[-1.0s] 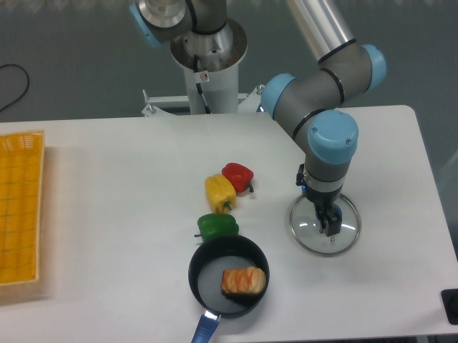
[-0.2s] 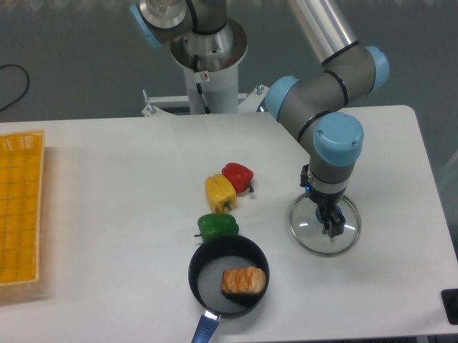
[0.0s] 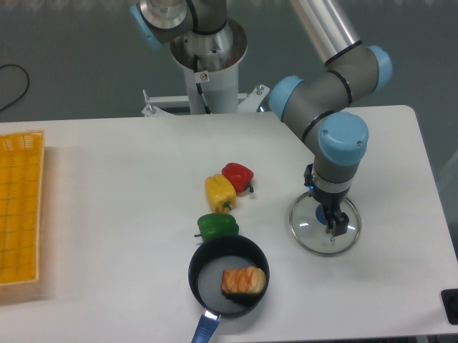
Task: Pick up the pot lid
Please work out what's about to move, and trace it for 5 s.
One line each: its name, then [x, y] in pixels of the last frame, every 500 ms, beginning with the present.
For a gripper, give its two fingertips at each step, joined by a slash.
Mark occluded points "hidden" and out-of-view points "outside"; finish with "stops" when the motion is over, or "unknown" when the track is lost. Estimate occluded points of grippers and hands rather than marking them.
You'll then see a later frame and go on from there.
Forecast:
gripper: [330, 229]/[313, 196] [334, 229]/[319, 195] [335, 230]/[320, 196] [338, 230]/[326, 197] [336, 230]/[324, 197] [336, 234]/[324, 201] [333, 233]/[322, 202] [331, 231]/[322, 205] stops

